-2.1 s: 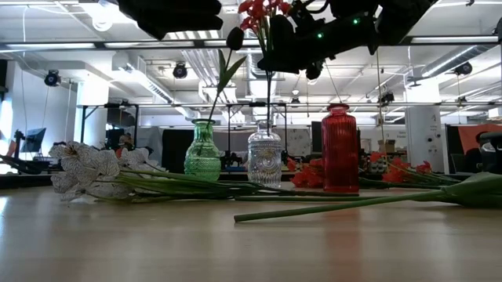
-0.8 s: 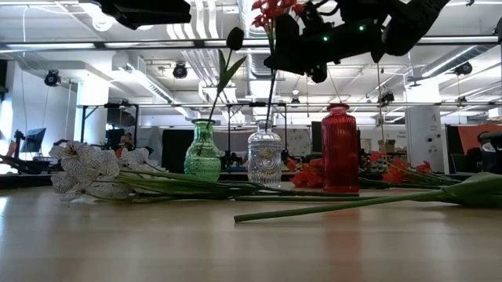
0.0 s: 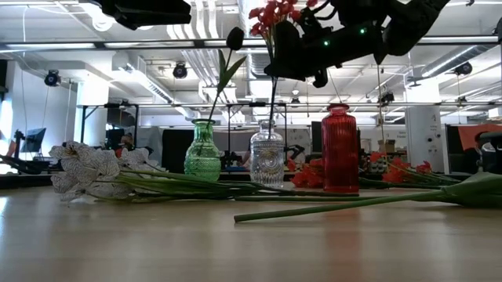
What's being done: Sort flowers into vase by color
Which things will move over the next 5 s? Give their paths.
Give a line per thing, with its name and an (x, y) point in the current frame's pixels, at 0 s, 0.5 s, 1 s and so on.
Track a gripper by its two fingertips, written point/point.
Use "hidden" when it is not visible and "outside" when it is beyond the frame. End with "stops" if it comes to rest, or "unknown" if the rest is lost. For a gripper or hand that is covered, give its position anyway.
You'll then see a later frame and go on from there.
red flower bunch: (275, 44) (275, 44) (275, 44) (275, 44) (276, 45) (277, 56) (278, 67) (279, 73) (280, 76) stops
robot's right gripper: (265, 71)/(266, 72) (265, 71)/(266, 72) (265, 71)/(266, 72) (265, 71)/(266, 72) (264, 70)/(267, 72) (262, 69)/(269, 73) (262, 69)/(269, 73) (262, 69)/(269, 73) (260, 68)/(269, 74) (259, 70)/(271, 78) (259, 74)/(273, 82)

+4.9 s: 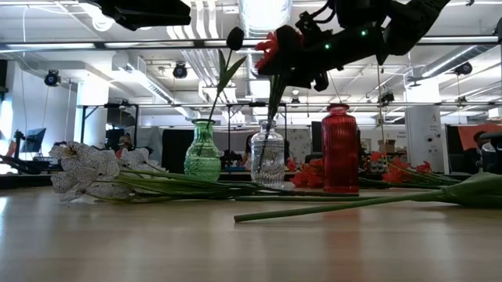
robot's left gripper: (189, 19)/(189, 12) (189, 20)/(188, 13) (189, 21)/(188, 14) (189, 21)/(188, 14) (189, 22)/(188, 15) (190, 27)/(192, 19) (181, 75)/(186, 70) (163, 99)/(165, 97) (169, 102)/(172, 103) (171, 102)/(175, 104) (154, 105)/(158, 107)
robot's right gripper: (259, 72)/(272, 81) (264, 70)/(278, 79) (273, 68)/(286, 77) (279, 69)/(292, 78) (295, 70)/(308, 80) (320, 75)/(334, 87) (354, 94)/(368, 101) (375, 97)/(387, 104) (408, 94)/(420, 106) (436, 78)/(446, 95) (387, 17)/(392, 50)

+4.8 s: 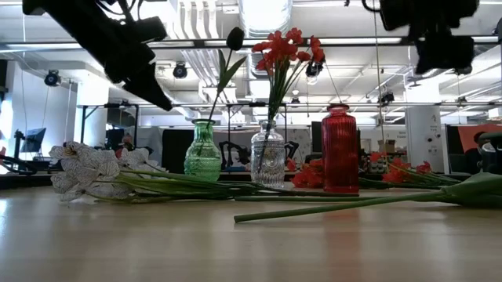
robot's left gripper: (166, 106)/(169, 108) (150, 106)/(156, 108) (139, 118)/(142, 118) (140, 143)/(136, 151) (141, 143)/(134, 151) (134, 150)/(115, 162) (127, 162)/(105, 173) (138, 161)/(118, 172) (154, 163)/(137, 172) (159, 176)/(143, 183) (154, 183)/(145, 187)
robot's right gripper: (410, 42)/(417, 70) outside/(350, 30) outside/(323, 21) outside/(324, 21) outside/(324, 18) outside/(338, 25) outside/(347, 25) outside/(348, 19) outside/(346, 21) stops

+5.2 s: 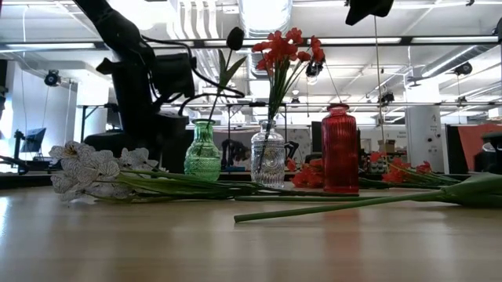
white flower bunch: (125, 178) (106, 172) (97, 162) (88, 152) (86, 136) (83, 120) (85, 107) (98, 98) (111, 94) (126, 94) (139, 100)
robot's left gripper: (152, 184)/(148, 186) (140, 181)/(140, 181) (143, 161)/(143, 161) (137, 156)/(137, 156) (131, 144)/(131, 144) (138, 126)/(138, 126) (136, 113)/(136, 113) (153, 100)/(153, 101) (166, 90)/(166, 90) (187, 91)/(187, 91) (199, 94)/(199, 94)
robot's right gripper: outside/(348, 23) outside/(348, 23) outside/(345, 23) (348, 2)/(343, 24) (347, 1)/(343, 24) outside/(342, 17) outside outside/(338, 24) (319, 7)/(312, 33) outside/(328, 20) outside/(322, 18)

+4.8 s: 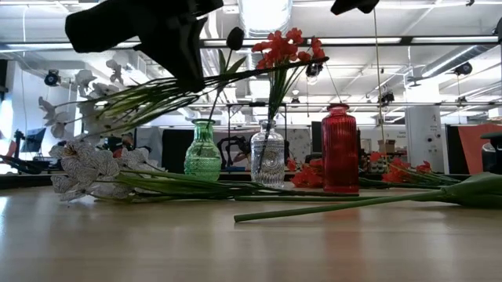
white flower bunch: (137, 99) (141, 100) (150, 78) (159, 56) (153, 50) (144, 47) (135, 45) hidden hidden hidden hidden
robot's left gripper: (199, 90)/(199, 90) (194, 89)/(194, 89) (195, 60)/(195, 60) (214, 43)/(214, 43) (210, 46)/(210, 46) (210, 47)/(210, 47) (213, 46)/(213, 46) (222, 27)/(212, 32) outside outside outside
robot's right gripper: outside/(333, 12) outside/(309, 15) outside/(289, 19) (259, 24)/(262, 55) (238, 13)/(242, 47) (225, 32)/(230, 58) (228, 49)/(229, 53) (231, 64)/(231, 65) (235, 57)/(235, 57) outside outside

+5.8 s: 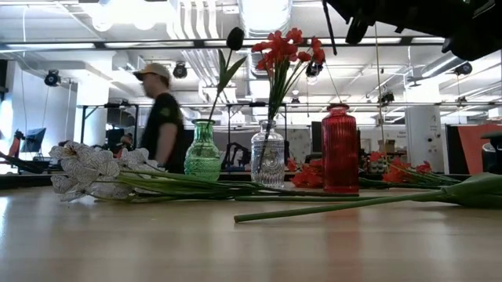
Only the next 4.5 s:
white flower bunch: (323, 2) (333, 2) (338, 4) (327, 8) (316, 11) (307, 15) (306, 18) (306, 20) (310, 18) (312, 17)
robot's left gripper: outside outside outside outside outside outside outside outside outside (285, 11)/(291, 6)
robot's right gripper: outside outside (328, 2)/(328, 3) (306, 29)/(306, 29) (308, 34)/(308, 35) (309, 38)/(309, 39) (310, 44)/(310, 44) (311, 52)/(311, 52) (314, 45)/(314, 45) (314, 44)/(314, 44)

